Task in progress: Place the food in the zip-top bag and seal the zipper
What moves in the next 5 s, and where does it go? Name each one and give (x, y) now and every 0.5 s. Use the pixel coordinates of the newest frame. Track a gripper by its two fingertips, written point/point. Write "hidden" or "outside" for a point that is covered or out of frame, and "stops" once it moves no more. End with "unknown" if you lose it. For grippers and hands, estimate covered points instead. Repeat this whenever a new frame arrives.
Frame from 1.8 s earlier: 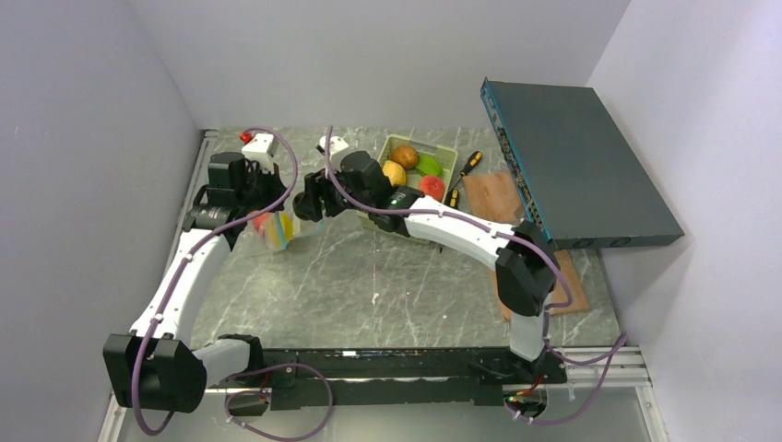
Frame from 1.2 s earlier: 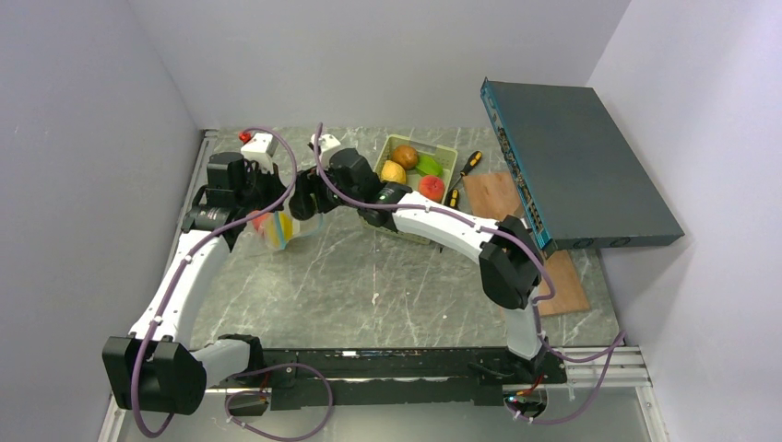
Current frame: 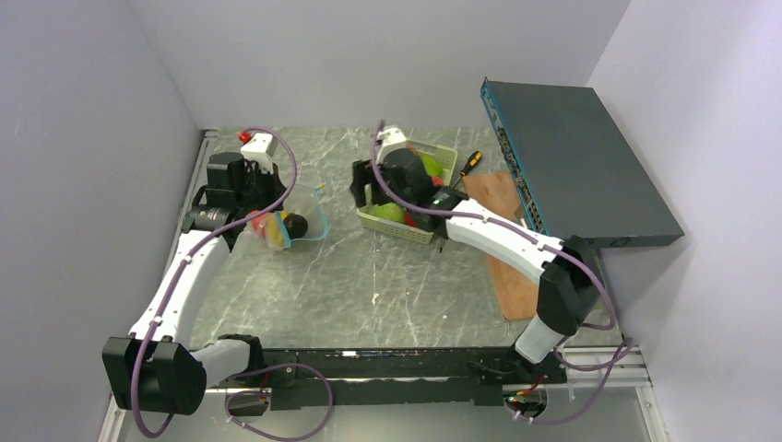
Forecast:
yellow lemon: hidden (393, 177) (393, 178) (393, 178) (394, 179) (387, 169) (354, 176) (316, 199) (302, 212) (296, 214) (290, 216)
robot's right gripper: (352, 188)/(380, 179) (389, 170)/(417, 166) (383, 176)/(408, 169) (384, 177)/(408, 171) (386, 178)/(404, 173) (387, 160)/(406, 155) (353, 181)/(372, 174) (308, 205)/(323, 196) (302, 215)/(317, 207) (294, 213)/(309, 207) (284, 205)/(309, 196)

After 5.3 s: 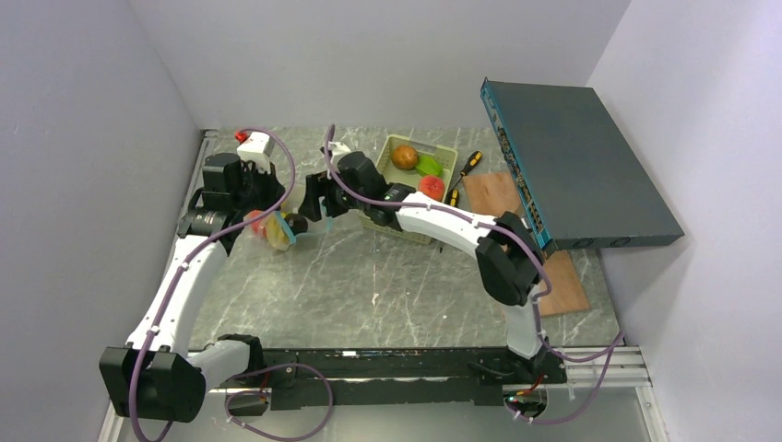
green cabbage: hidden hidden hidden (391, 209) (391, 209) (390, 208) (387, 203) (379, 191) (353, 174) (311, 216) (308, 214)
robot's right gripper: (300, 211)/(322, 203) (322, 216)/(340, 209) (369, 201)/(398, 193) (380, 193)/(411, 183) (381, 207)/(410, 194) (376, 210)/(403, 199) (386, 205)/(392, 203) (388, 180)/(397, 178) (355, 171)/(364, 170) (314, 212)/(322, 211) (311, 212)/(319, 213)

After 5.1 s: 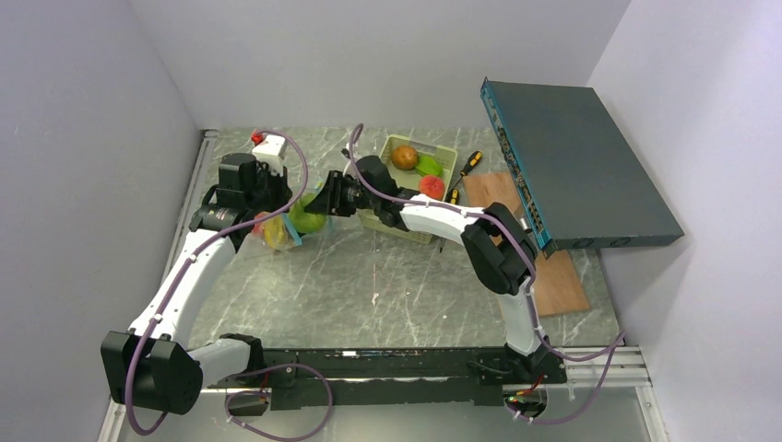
green cabbage: (308, 214) (291, 216) (282, 221) (274, 224) stops
dark red apple: hidden hidden hidden (420, 215) (420, 215) (420, 215) hidden hidden hidden (391, 203) (345, 204)
robot's right gripper: (308, 209)/(316, 210) (286, 204)/(298, 205) (285, 213)/(307, 213) (300, 207)/(322, 206) (345, 211)/(375, 202) (398, 200)/(434, 194) (402, 209)/(436, 202) (404, 215)/(435, 208) (408, 214)/(432, 209) (383, 197)/(407, 192) (331, 194)/(352, 190)

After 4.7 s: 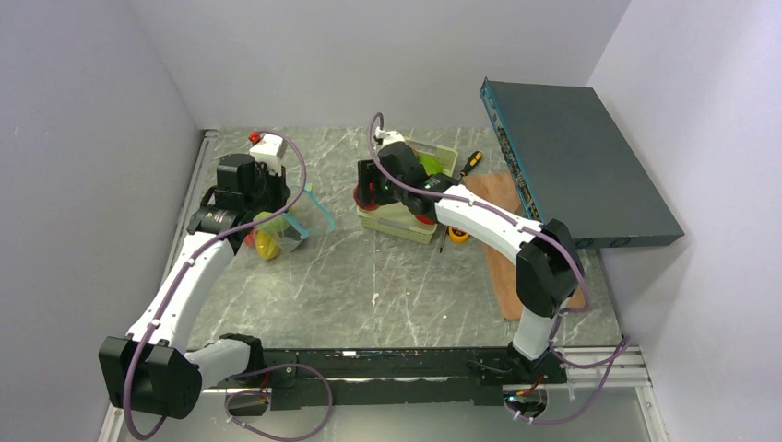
clear zip-top bag: (286, 227) (286, 227) (285, 227) (279, 227) (281, 228) (282, 228) (286, 223) (294, 211) (301, 213) (292, 222) (290, 225)
dark round fruit: (291, 239) (291, 239) (289, 240) (280, 241) (281, 241) (282, 241) (289, 232) (305, 211) (311, 211) (307, 219) (305, 221)
dark red apple: (368, 197) (325, 210) (306, 219) (297, 225) (300, 226) (302, 227) (300, 224) (295, 217) (297, 220) (291, 226) (290, 227)
yellow starfruit: (268, 245) (268, 245) (266, 245) (259, 245) (260, 245) (260, 245) (273, 243) (305, 238) (319, 237) (303, 251) (297, 254)
robot's left gripper: (290, 192)/(290, 192) (290, 192)/(290, 192) (290, 192)/(290, 192) (288, 190)/(288, 190) (286, 190)/(286, 190) (285, 189)/(285, 189) (282, 188)/(282, 188) (257, 186)/(257, 186) (267, 193)/(267, 193) (264, 190)/(264, 190) (262, 190)/(262, 190)
robot's right gripper: (359, 194)/(382, 190) (317, 207)/(337, 204) (294, 218)/(312, 215) (286, 226)/(308, 223) (308, 223)/(333, 218) (325, 226)/(339, 225) (318, 221)/(318, 221) (294, 183)/(295, 183) (294, 189)/(294, 189) (294, 197)/(296, 197) (298, 198)/(313, 195)

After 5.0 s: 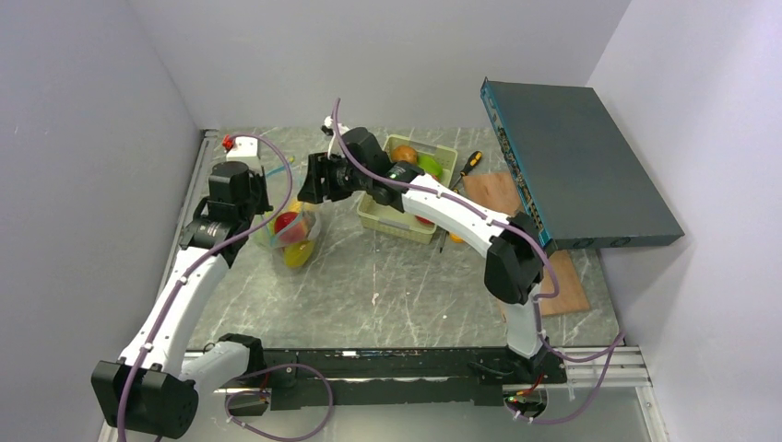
bright red tomato: (425, 214) (425, 214) (425, 214) (425, 214) (425, 214) (415, 206) (390, 190) (345, 179) (294, 181) (282, 193) (297, 204)
robot's right gripper: (300, 197)/(317, 193) (333, 173)/(360, 164) (391, 175)/(420, 167) (401, 197)/(429, 186) (409, 208)/(435, 196) (414, 212)/(435, 202) (390, 192)/(412, 184) (325, 168)/(345, 163) (281, 172)/(296, 169) (267, 181)/(290, 171) (277, 182)/(301, 173)

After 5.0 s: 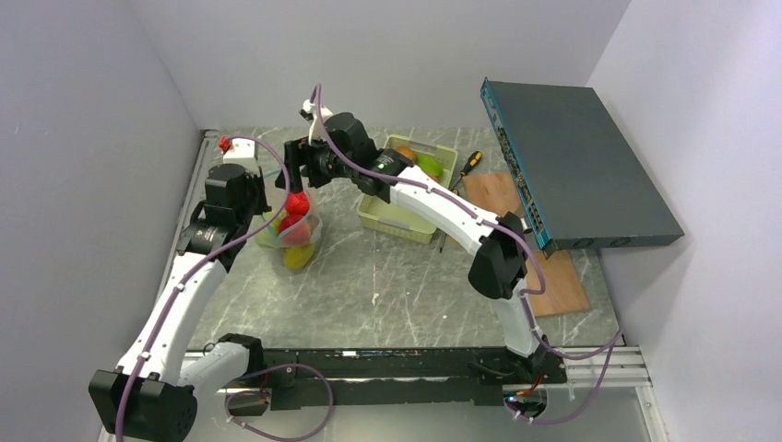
clear zip-top bag: (290, 226) (291, 226) (305, 232) (323, 242) (336, 250) (344, 253) (344, 250) (344, 244) (344, 241) (347, 246) (348, 249)
yellow lemon: hidden hidden (334, 228) (347, 238) (362, 248) (371, 251) (369, 245) (368, 239) (367, 235) (373, 242) (375, 244)
green cabbage: (271, 230) (272, 230) (291, 231) hidden hidden hidden hidden hidden hidden hidden hidden
dark red apple: (293, 230) (296, 230) (305, 240) (316, 248) (326, 254) (335, 256) (340, 252) (333, 246) (329, 242) (331, 247) (333, 250)
bright red tomato: (297, 204) (299, 204) (316, 215) (336, 230) (352, 241) (360, 244) (359, 237) (355, 229) (352, 224) (357, 230) (358, 233)
yellow starfruit: (298, 255) (298, 256) (302, 263) (310, 268) (317, 271) (323, 273) (326, 273) (326, 271) (327, 269) (329, 275) (331, 279)
robot's left gripper: (260, 188)/(260, 188) (262, 187)/(262, 187) (293, 191)/(293, 191) (334, 209)/(334, 209) (341, 212)/(346, 217) (340, 208)/(356, 230) (332, 218)/(347, 246) (336, 225)/(339, 231) (333, 224)/(333, 224) (335, 230)/(335, 230) (337, 233)/(337, 233)
robot's right gripper: (278, 183)/(301, 173) (298, 199)/(315, 194) (318, 218)/(320, 218) (327, 232)/(327, 232) (338, 226)/(338, 226) (347, 229)/(348, 229) (350, 219)/(350, 219) (342, 212)/(349, 217) (383, 189)/(402, 186) (380, 211)/(392, 194) (372, 218)/(378, 197)

